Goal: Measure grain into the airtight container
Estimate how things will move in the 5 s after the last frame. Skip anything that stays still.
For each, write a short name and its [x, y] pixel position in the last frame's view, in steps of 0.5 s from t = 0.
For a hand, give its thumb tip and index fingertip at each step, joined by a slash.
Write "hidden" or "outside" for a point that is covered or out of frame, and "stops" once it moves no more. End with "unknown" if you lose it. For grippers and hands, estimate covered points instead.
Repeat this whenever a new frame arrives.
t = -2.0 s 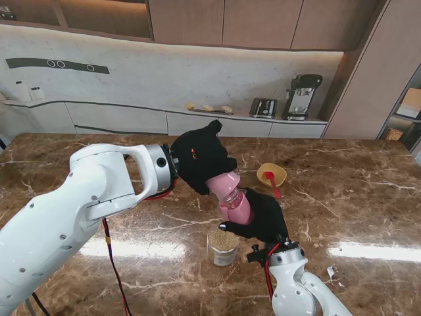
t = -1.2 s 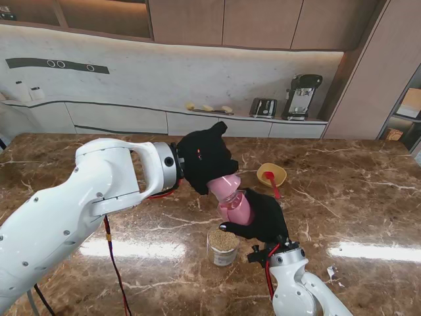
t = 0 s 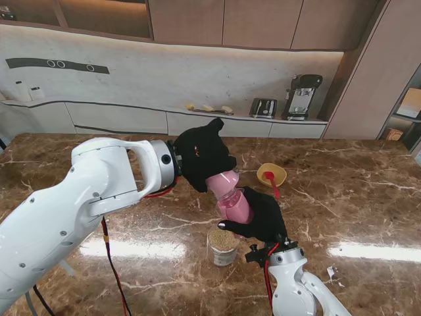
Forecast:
left hand: [204, 191]/[234, 165] [207, 191]/[233, 161] [210, 191]/[232, 157] [210, 193]/[232, 157] [213, 193]/[235, 157] [213, 194]/[238, 158] [211, 192]/[239, 159] [209, 192]/[238, 161] [210, 193]/[239, 161] stops

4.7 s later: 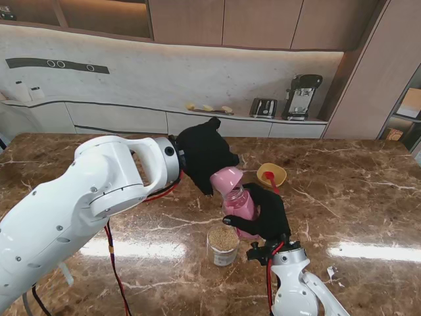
pink measuring cup: [225, 178] [227, 176] [226, 173] [221, 168] [207, 165] [187, 171] [169, 193] [166, 203] [162, 209] [155, 212] [153, 212]
left hand: [210, 196]/[237, 161] [214, 193]/[239, 158] [217, 192]/[237, 154] [218, 190]/[229, 149] [214, 187]/[210, 147] [202, 190]/[184, 155] [184, 206]/[164, 181] [182, 213]/[162, 187] [177, 219]/[159, 192] [170, 223]/[153, 196] [170, 222]/[150, 198]

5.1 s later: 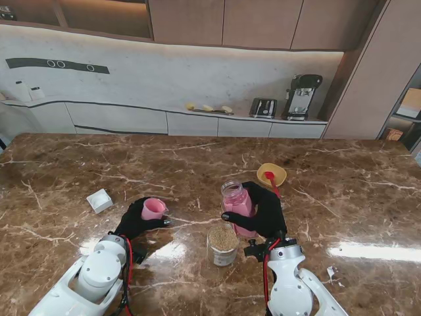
pink measuring cup: [153, 212] [147, 219] [141, 223] stops
pink jar with clear neck: [239, 210] [237, 211] [237, 211] [237, 211] [237, 211] [236, 212] [231, 214] [226, 217] stops
left hand: [170, 222]/[150, 198] [162, 230]/[144, 203] [155, 237]/[137, 207] [150, 242]/[135, 210] [140, 246]/[132, 212] [120, 238]/[117, 206] [101, 227]/[90, 194] [93, 226]/[72, 194] [98, 223]/[82, 194] [101, 221]/[88, 196] [105, 219]/[91, 194]
right hand: [222, 217]/[242, 183] [220, 218]/[240, 184] [220, 218]/[240, 184] [220, 218]/[240, 184] [220, 218]/[240, 184] [219, 219]/[239, 186] [215, 222]/[234, 188] [210, 224]/[227, 192] [207, 227]/[223, 195] stops

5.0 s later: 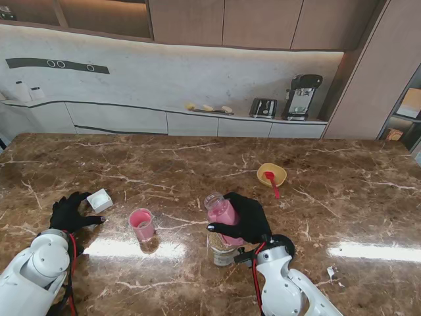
white square lid: [99, 201] [101, 201] [100, 207] [94, 211] [92, 211] [82, 220] [68, 229] [64, 233] [68, 234] [73, 235] [75, 233]
left hand: [105, 219]/[91, 194] [106, 216]/[93, 194] [103, 220]/[91, 199] [97, 225]/[85, 203] [92, 225]/[82, 201] [80, 233]/[73, 207] [65, 241]/[60, 214] [61, 244]/[58, 217] [65, 244]/[64, 217] [71, 246]/[70, 217] [76, 243]/[76, 216]

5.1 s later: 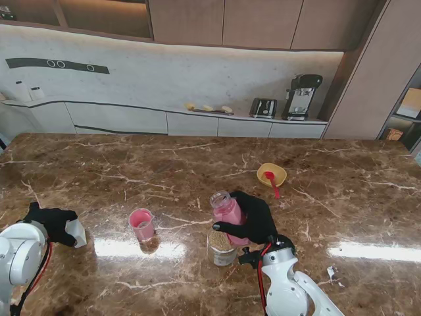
white square lid: [76, 233] [76, 232] [76, 233] [76, 233] [79, 232] [81, 221] [90, 203] [141, 190] [174, 189] [200, 190] [208, 192]
left hand: [76, 243]/[77, 216] [85, 243]/[81, 210] [80, 251]/[73, 214] [85, 248]/[80, 215] [90, 245]/[81, 217] [92, 235]/[83, 208] [101, 220]/[96, 190] [143, 212]/[153, 176] [172, 211]/[186, 175] [192, 213]/[210, 176] [198, 214]/[218, 178]
right hand: [213, 226]/[230, 194] [212, 227]/[228, 194] [209, 229]/[225, 196] [208, 230]/[223, 197] [208, 230]/[223, 197] [211, 228]/[228, 195] [216, 223]/[234, 192] [218, 220]/[237, 188] [214, 225]/[231, 191] [210, 228]/[226, 193] [208, 229]/[223, 194]

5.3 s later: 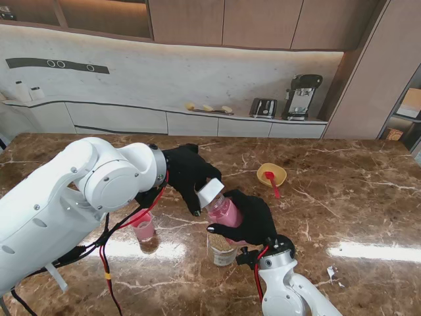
white square lid: [210, 193] [213, 196] [216, 198] [218, 199] [220, 199] [221, 200] [222, 200] [224, 200] stops
left hand: [199, 215]/[220, 178] [199, 218]/[225, 181] [201, 219]/[228, 184] [204, 219]/[232, 185] [206, 219]/[236, 185] [206, 219]/[237, 186] [209, 219]/[239, 187] [217, 220]/[241, 189] [221, 219]/[241, 190] [218, 219]/[243, 190] [217, 220]/[244, 190]
right hand: [207, 228]/[223, 194] [206, 228]/[224, 194] [205, 229]/[226, 194] [205, 229]/[227, 194] [207, 228]/[228, 194] [206, 228]/[229, 194] [206, 228]/[230, 194] [206, 228]/[233, 193] stops

